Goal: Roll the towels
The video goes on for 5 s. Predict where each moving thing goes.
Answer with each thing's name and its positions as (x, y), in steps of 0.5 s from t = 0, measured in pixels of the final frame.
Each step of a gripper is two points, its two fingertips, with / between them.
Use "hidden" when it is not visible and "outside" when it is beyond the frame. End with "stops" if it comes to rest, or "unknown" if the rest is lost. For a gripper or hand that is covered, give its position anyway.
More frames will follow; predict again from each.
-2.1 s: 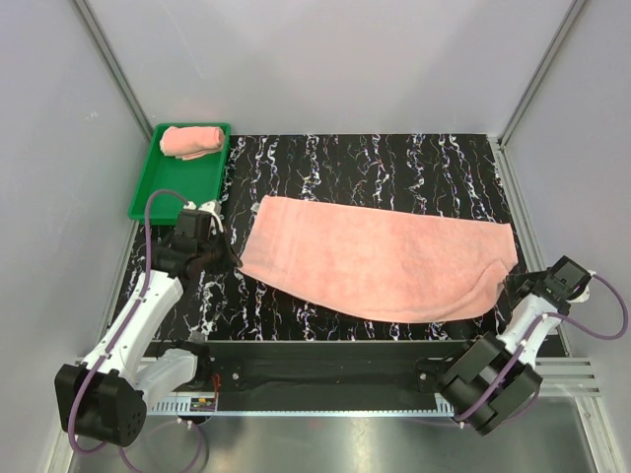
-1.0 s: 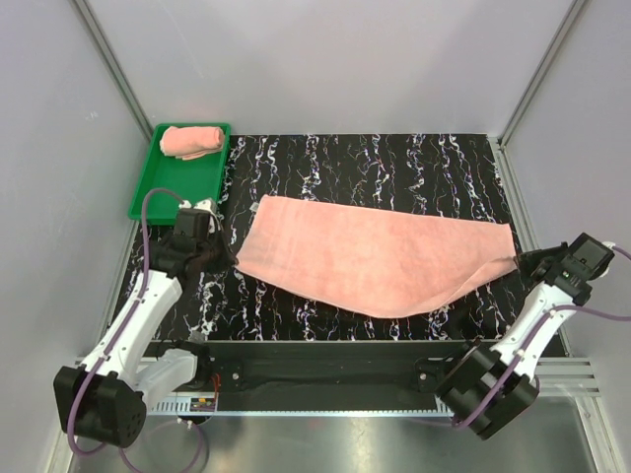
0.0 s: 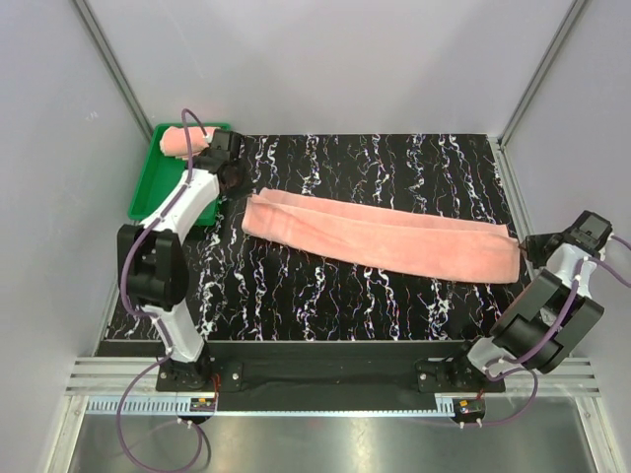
large pink towel: (381, 238) (381, 233) (377, 227) (375, 223) (375, 223) (375, 222) (379, 220) (375, 223) (369, 227) stops
robot's left gripper: (248, 194)/(248, 194) (251, 187)/(251, 187) (253, 172)/(253, 172) (241, 174)/(268, 163) (227, 204)/(255, 191) (233, 231)/(259, 216) (244, 211)/(262, 202) (255, 213)/(255, 213) (229, 247)/(254, 237) (209, 220)/(243, 211) (207, 239)/(241, 233)
robot's right gripper: (523, 246)/(523, 246) (519, 240)/(519, 240) (513, 239)/(513, 239) (509, 217)/(514, 241) (497, 211)/(509, 237) (474, 244)/(488, 270) (472, 247)/(485, 272) (478, 258)/(483, 266) (487, 234)/(501, 257) (487, 234)/(499, 258) (496, 243)/(502, 260)

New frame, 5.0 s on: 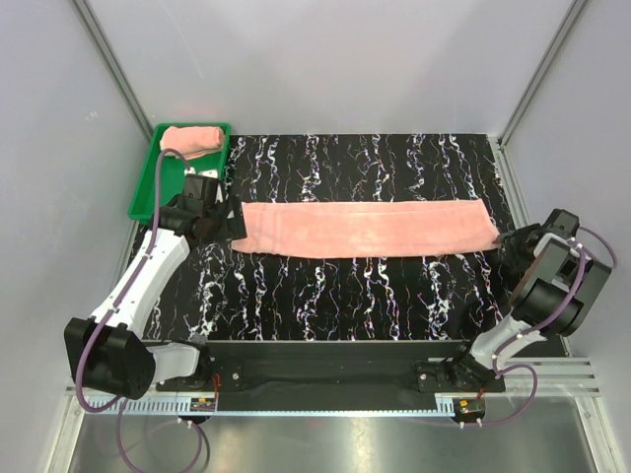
large pink towel: (366, 229) (366, 228) (366, 227) (366, 227) (370, 229) (356, 229) (336, 230) (316, 232) (301, 235) stops
robot's left gripper: (207, 239)/(241, 233) (205, 239)/(239, 233) (204, 239)/(239, 233) (205, 240)/(239, 234) (210, 240)/(244, 236) (211, 240)/(246, 236) (209, 241)/(243, 237) (204, 241)/(239, 237) (197, 242)/(233, 237) (200, 243)/(236, 238) (248, 254)/(277, 246)
robot's right gripper: (496, 243)/(502, 260) (492, 233)/(497, 250) (487, 230)/(494, 251) (492, 236)/(492, 237) (511, 211)/(511, 212) (409, 174)/(410, 174) (325, 175)/(326, 175) (288, 191)/(289, 191) (261, 256)/(266, 255) (251, 243)/(277, 238) (309, 260)/(338, 256)

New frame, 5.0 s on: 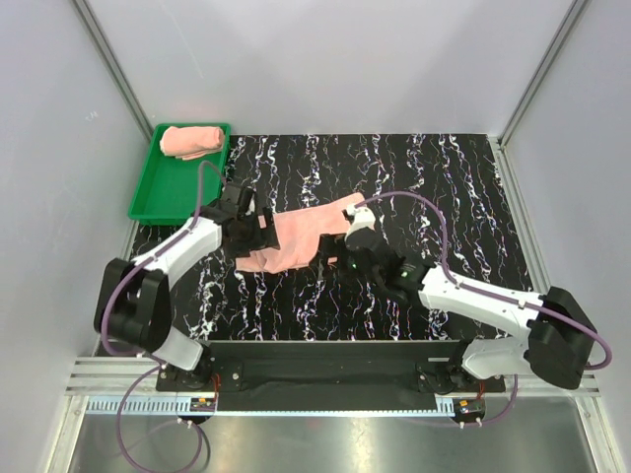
robot's left gripper: (250, 254)/(278, 246) (256, 253)/(278, 246) (265, 249)/(271, 247) (253, 256)/(276, 248) (265, 252)/(265, 252) (263, 239)/(265, 238) (265, 240)/(265, 240) (259, 220)/(259, 220) (229, 230)/(240, 226) (216, 242)/(245, 231) (228, 262)/(253, 253)
robot's right gripper: (312, 263)/(341, 259) (324, 270)/(354, 268) (325, 272)/(355, 270) (326, 275)/(356, 273) (326, 276)/(356, 275) (332, 275)/(362, 274) (336, 276)/(366, 275) (338, 277)/(369, 276) (338, 278)/(369, 277) (350, 245)/(373, 248) (348, 243)/(351, 244)

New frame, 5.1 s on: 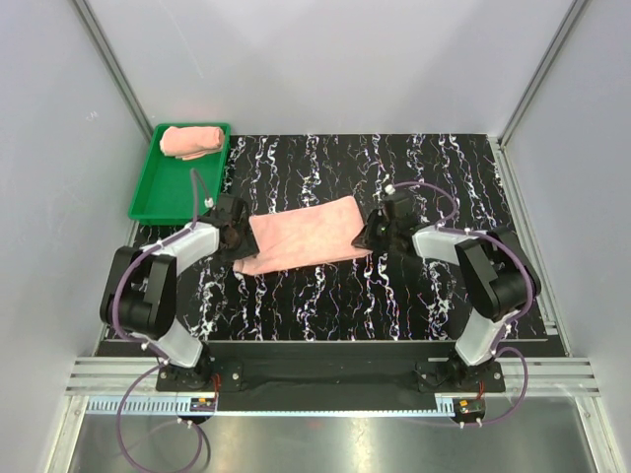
large pink towel: (303, 236) (321, 234) (325, 234) (325, 235) (325, 235) (326, 235) (324, 236) (315, 246) (315, 256) stops
robot's left gripper: (233, 262)/(253, 254) (254, 247)/(270, 243) (241, 234)/(273, 230) (338, 216)/(369, 229) (371, 247)/(395, 264) (383, 250)/(402, 265) (381, 260)/(382, 261) (364, 288)/(364, 288) (356, 304)/(357, 304) (350, 304)/(351, 304) (342, 306)/(343, 306)
robot's right gripper: (354, 243)/(357, 244) (385, 256)/(390, 259) (392, 234)/(414, 247) (434, 229)/(460, 252) (442, 228)/(468, 252) (437, 232)/(462, 256) (434, 231)/(460, 255) (418, 235)/(444, 256) (381, 262)/(382, 262) (366, 278)/(366, 278) (386, 272)/(386, 272)

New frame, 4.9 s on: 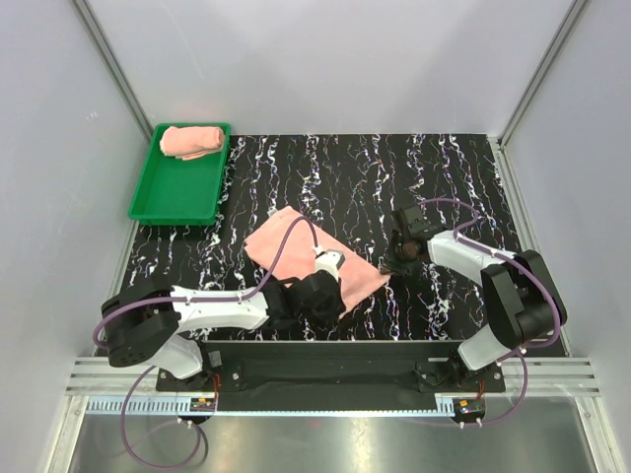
large pink towel: (315, 259) (310, 258) (303, 256) (298, 255) (295, 254) (291, 254) (288, 253) (291, 253) (311, 258) (325, 263) (327, 267)
robot's left gripper: (343, 306)/(343, 307) (333, 299)/(334, 299) (319, 302)/(320, 302) (319, 300)/(319, 300) (319, 299)/(319, 299) (316, 297)/(317, 296) (316, 296)/(317, 296) (316, 296)/(316, 296) (309, 296)/(323, 287) (320, 292)/(344, 301) (343, 310)/(366, 330)
robot's right gripper: (383, 271)/(383, 271) (399, 229)/(417, 237) (371, 261)/(387, 267) (340, 279)/(354, 283) (335, 280)/(348, 284) (324, 275)/(342, 281) (330, 282)/(347, 288) (327, 279)/(331, 281) (350, 287)/(355, 288) (367, 292)/(374, 294) (372, 299)/(380, 299)

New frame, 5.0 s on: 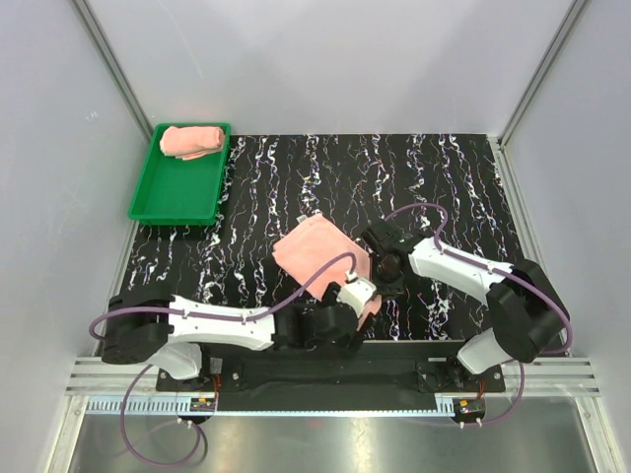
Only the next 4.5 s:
robot's left gripper: (343, 310)/(366, 330) (370, 323)/(389, 348) (358, 314)/(377, 337) (347, 304)/(365, 324) (357, 315)/(358, 317) (356, 313)/(358, 315) (353, 301)/(355, 302) (355, 298)/(356, 298) (357, 298)/(359, 298) (339, 292)/(357, 291)
robot's right gripper: (372, 299)/(380, 299) (371, 298)/(379, 299) (369, 299)/(378, 300) (369, 300)/(378, 301) (367, 301)/(380, 302) (387, 257)/(418, 265) (376, 276)/(401, 285) (361, 280)/(382, 292) (361, 281)/(369, 286) (371, 276)/(376, 279)

